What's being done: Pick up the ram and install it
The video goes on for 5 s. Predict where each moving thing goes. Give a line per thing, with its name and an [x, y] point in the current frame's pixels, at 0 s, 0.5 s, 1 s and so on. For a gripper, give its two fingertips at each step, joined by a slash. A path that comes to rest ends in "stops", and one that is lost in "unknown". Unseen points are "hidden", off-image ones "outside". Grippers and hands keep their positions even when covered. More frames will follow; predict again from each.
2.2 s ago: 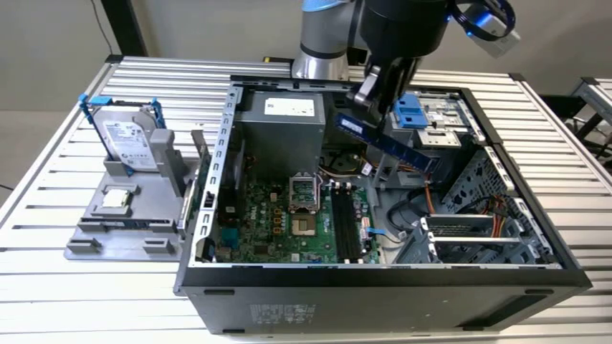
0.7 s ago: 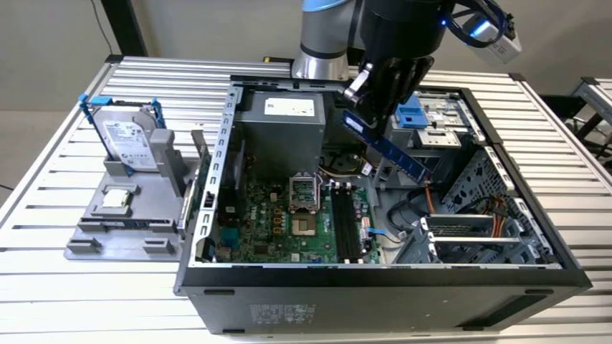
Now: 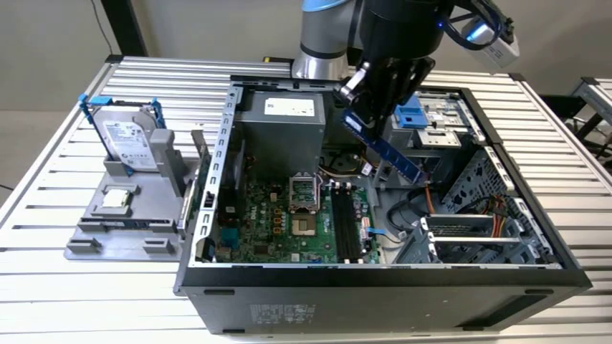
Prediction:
blue RAM stick: [383, 147] [382, 149] [381, 150] [380, 152] [379, 154] [377, 155] [376, 156] [374, 157] [372, 159] stops

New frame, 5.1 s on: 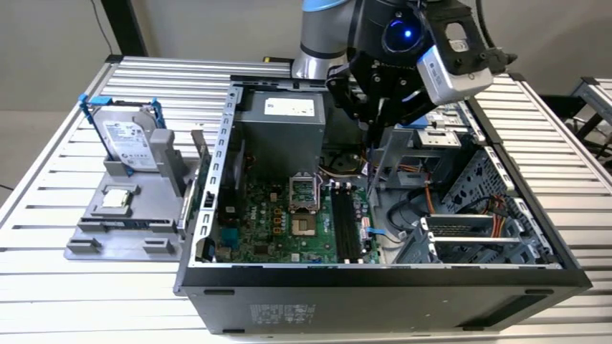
blue RAM stick: [368, 161] [372, 162] [374, 164] [373, 167] [372, 170] [370, 175] [369, 179] [367, 183] [366, 187] [366, 191] [365, 194]
gripper: [371, 143]/[371, 143] [373, 144]/[373, 144] [375, 145]/[375, 145] [374, 147]/[374, 147] [373, 151]/[373, 151] [371, 156]/[371, 156] [370, 161]/[370, 161] [368, 165]/[368, 165] [367, 169]/[367, 169] [365, 174]/[365, 174] [364, 178]/[364, 178]

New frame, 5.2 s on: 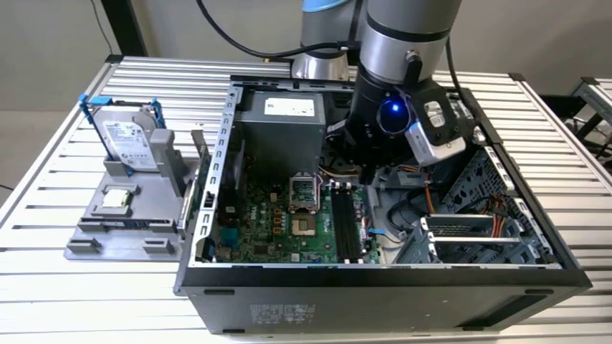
blue RAM stick: [364, 196] [370, 199] [371, 201] [368, 202] [364, 201] [362, 202] [360, 205] [359, 207] [358, 210] [358, 213] [357, 215]
gripper: [364, 179]/[364, 179] [369, 183]/[369, 183] [373, 185]/[373, 185] [368, 186]/[368, 186] [364, 184]/[364, 184] [362, 186]/[362, 186] [360, 190]/[360, 190] [359, 193]/[359, 193] [358, 196]/[358, 196] [357, 200]/[357, 200] [356, 202]/[356, 202]

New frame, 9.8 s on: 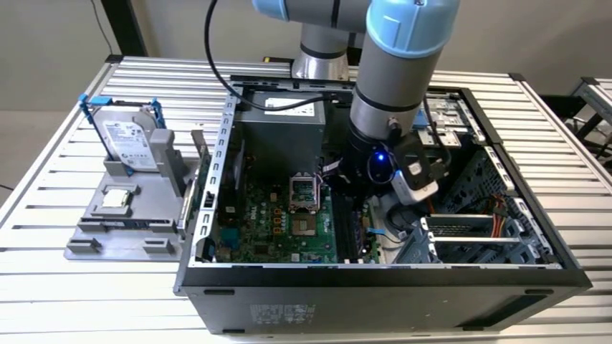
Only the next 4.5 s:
gripper: [355, 207]/[355, 207] [354, 208]/[354, 208] [354, 209]/[354, 209] [354, 209]/[354, 209] [381, 204]/[330, 203] [384, 196]/[332, 195] [387, 190]/[333, 189] [359, 193]/[359, 193] stops

